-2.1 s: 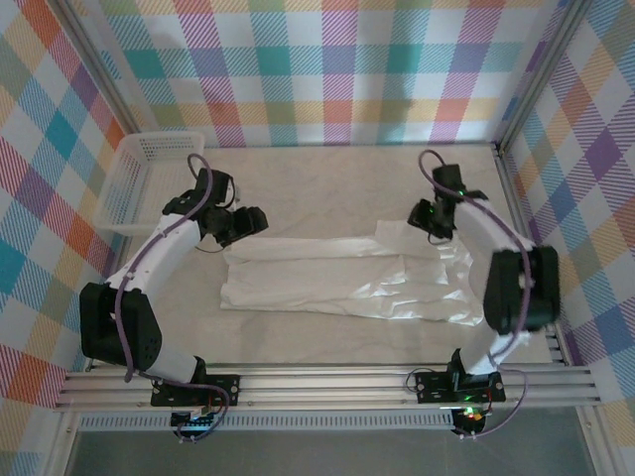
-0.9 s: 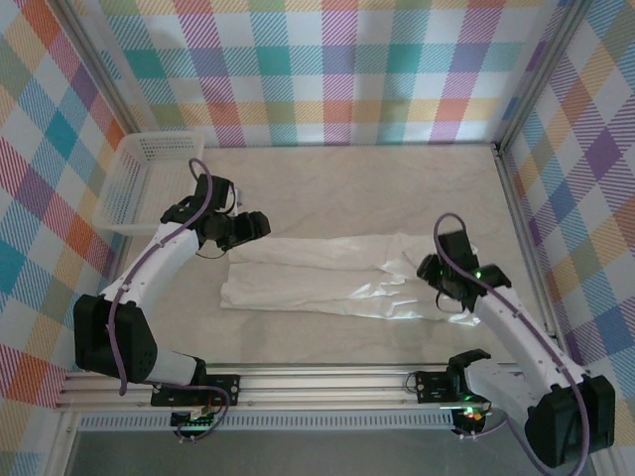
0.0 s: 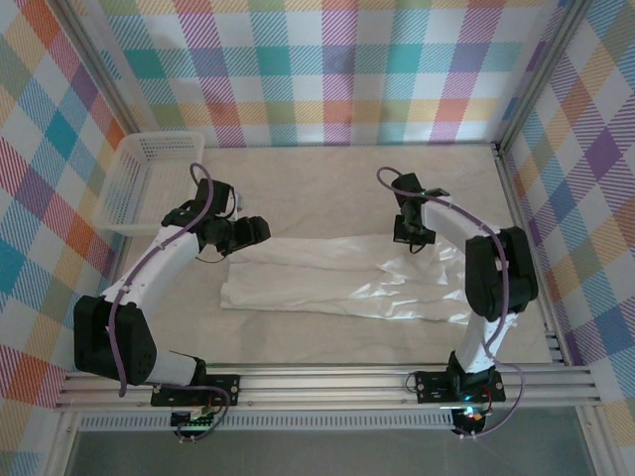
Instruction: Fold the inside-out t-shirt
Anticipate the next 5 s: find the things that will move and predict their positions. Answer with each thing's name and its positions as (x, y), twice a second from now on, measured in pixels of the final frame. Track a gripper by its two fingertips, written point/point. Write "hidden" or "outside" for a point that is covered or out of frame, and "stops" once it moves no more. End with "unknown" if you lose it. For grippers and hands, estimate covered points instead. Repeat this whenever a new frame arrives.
white t-shirt: (355, 277) (355, 277) (352, 272) (344, 262) (335, 252) (299, 252) (297, 252) (303, 251) (311, 250) stops
robot's left gripper: (245, 243)/(266, 236) (247, 244)/(268, 236) (282, 256)/(283, 256) (290, 245)/(290, 245) (310, 179)/(310, 179) (285, 186)/(285, 186) (264, 232)/(264, 232) (296, 225)/(296, 225) (276, 218)/(284, 214) (250, 294)/(263, 285) (270, 331)/(281, 325)
robot's right gripper: (413, 239)/(413, 239) (441, 292)/(454, 302) (417, 247)/(417, 247) (406, 254)/(406, 254) (354, 266)/(356, 267) (344, 270)/(347, 271) (331, 269)/(334, 269) (348, 263)/(350, 263) (369, 288)/(379, 292) (367, 313)/(370, 314) (365, 305)/(366, 305)

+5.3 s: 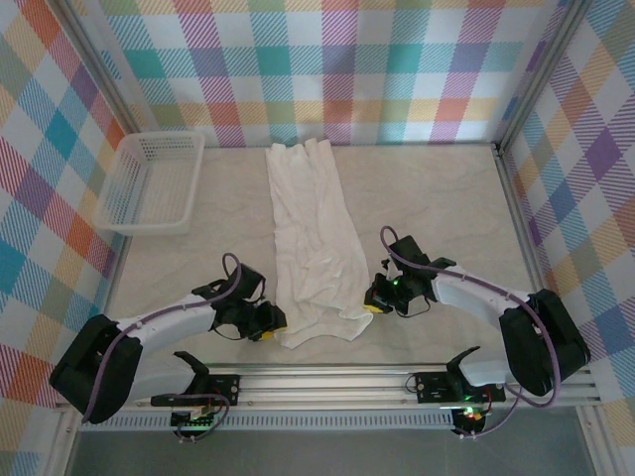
white t-shirt: (316, 249) (317, 258) (313, 234) (313, 217) (312, 200) (312, 191) (319, 202) (337, 228) (349, 249) (346, 256) (332, 265)
robot's left gripper: (275, 332)/(285, 327) (286, 339)/(286, 339) (273, 283)/(273, 282) (266, 208)/(267, 208) (260, 175)/(260, 175) (257, 175)/(271, 161) (263, 220)/(276, 208) (279, 256)/(280, 256) (273, 308)/(291, 300) (300, 276)/(309, 274) (273, 317)/(283, 314)
robot's right gripper: (365, 305)/(366, 305) (371, 320)/(372, 320) (360, 264)/(360, 264) (348, 191)/(348, 191) (342, 164)/(342, 164) (334, 145)/(350, 157) (350, 204)/(366, 215) (360, 243)/(360, 243) (382, 285)/(400, 294) (377, 255)/(393, 263) (355, 264)/(369, 268)

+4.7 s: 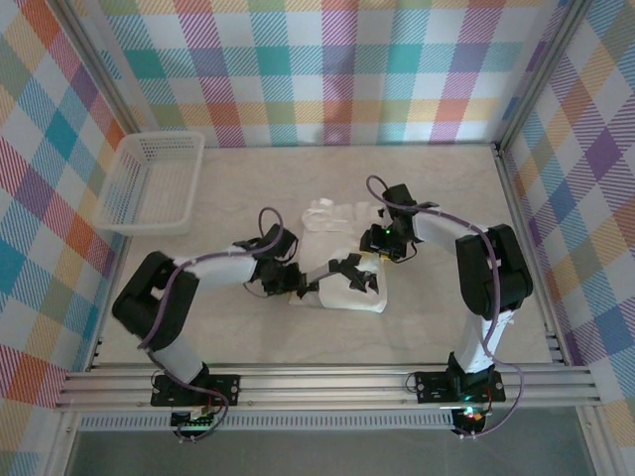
white t-shirt: (342, 257) (324, 271) (324, 271) (324, 271) (324, 271) (324, 270) (324, 269) (324, 269) (314, 203) (314, 236) (322, 247)
robot's left gripper: (294, 290)/(299, 289) (270, 297)/(285, 292) (270, 255)/(285, 247) (280, 223)/(283, 222) (255, 210)/(269, 198) (277, 232)/(292, 223) (286, 227)/(294, 221) (292, 224)/(297, 220) (274, 154)/(275, 153) (286, 263)/(287, 263) (281, 231)/(282, 230)
robot's right gripper: (364, 251)/(377, 255) (357, 256)/(373, 260) (347, 239)/(356, 244) (343, 213)/(347, 216) (351, 194)/(367, 203) (344, 220)/(361, 226) (331, 218)/(342, 223) (333, 220)/(336, 221) (327, 157)/(328, 157) (340, 243)/(340, 243) (344, 226)/(345, 226)

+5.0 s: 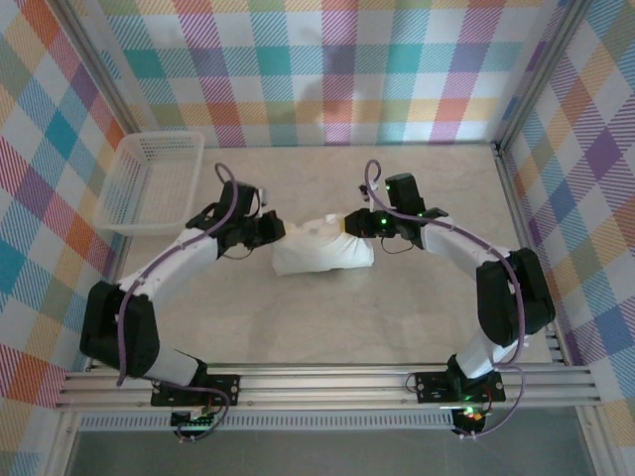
white t-shirt: (322, 247) (323, 252) (323, 252) (348, 245) (410, 223) (451, 208) (457, 189) (462, 163) stops
robot's left gripper: (281, 232)/(282, 231) (280, 239)/(292, 236) (266, 238)/(286, 232) (287, 268)/(303, 262) (402, 229)/(417, 224) (352, 223)/(375, 218) (267, 245)/(293, 242) (215, 259)/(252, 251) (175, 258)/(213, 250) (197, 247)/(230, 243) (199, 239)/(232, 235)
robot's right gripper: (344, 226)/(345, 226) (347, 233)/(358, 234) (344, 244)/(359, 245) (353, 244)/(372, 248) (430, 243)/(443, 263) (443, 222)/(453, 241) (442, 189)/(450, 202) (442, 165)/(454, 178) (429, 222)/(459, 233) (424, 233)/(457, 236) (421, 228)/(453, 230)

